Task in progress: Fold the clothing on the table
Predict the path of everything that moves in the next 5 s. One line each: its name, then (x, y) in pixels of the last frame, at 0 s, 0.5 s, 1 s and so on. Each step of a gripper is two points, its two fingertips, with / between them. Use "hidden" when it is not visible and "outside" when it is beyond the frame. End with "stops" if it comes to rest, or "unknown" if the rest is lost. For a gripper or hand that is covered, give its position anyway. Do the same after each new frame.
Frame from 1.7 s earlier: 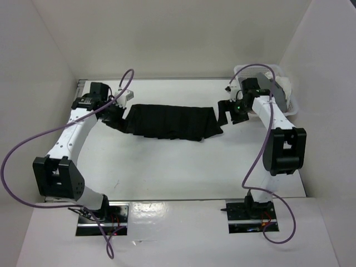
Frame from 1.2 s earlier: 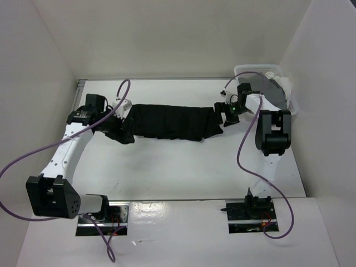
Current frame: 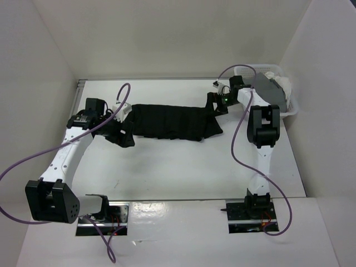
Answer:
black garment: (172, 122) (172, 122) (172, 122) (172, 122) (172, 122) (174, 120) (172, 116) (168, 115) (165, 114) (161, 115) (158, 116)
robot's left gripper: (121, 137)/(134, 144) (121, 137)/(135, 144) (122, 137)/(135, 145) (122, 138)/(135, 145) (122, 138)/(135, 146) (122, 137)/(135, 145) (121, 137)/(135, 144) (121, 136)/(134, 144) (123, 139)/(136, 146) (122, 130)/(135, 139) (126, 129)/(138, 137)
robot's right gripper: (202, 115)/(212, 116) (203, 115)/(214, 115) (207, 115)/(214, 115) (207, 115)/(213, 115) (203, 118)/(206, 118) (207, 117)/(207, 117) (191, 105)/(191, 105) (184, 92)/(184, 92) (180, 97)/(180, 97) (171, 96)/(171, 96) (169, 98)/(169, 98)

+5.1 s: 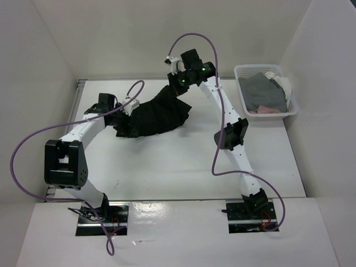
black garment: (157, 116) (156, 116) (157, 116) (160, 119) (164, 121) (159, 124) (155, 130) (153, 134) stops
robot's left gripper: (126, 126)/(138, 134) (126, 123)/(138, 131) (127, 123)/(140, 131) (143, 128)/(154, 137) (147, 130)/(159, 139) (143, 120)/(155, 130) (117, 108)/(134, 119) (113, 120)/(130, 130) (109, 123)/(127, 133) (97, 128)/(118, 138) (92, 126)/(114, 132)
robot's right gripper: (168, 98)/(168, 98) (168, 99)/(168, 99) (169, 99)/(169, 99) (183, 93)/(183, 93) (173, 98)/(173, 98) (163, 104)/(163, 104) (151, 114)/(151, 114) (140, 141)/(144, 137) (132, 149)/(139, 139) (141, 147)/(150, 132) (248, 99)/(268, 99)

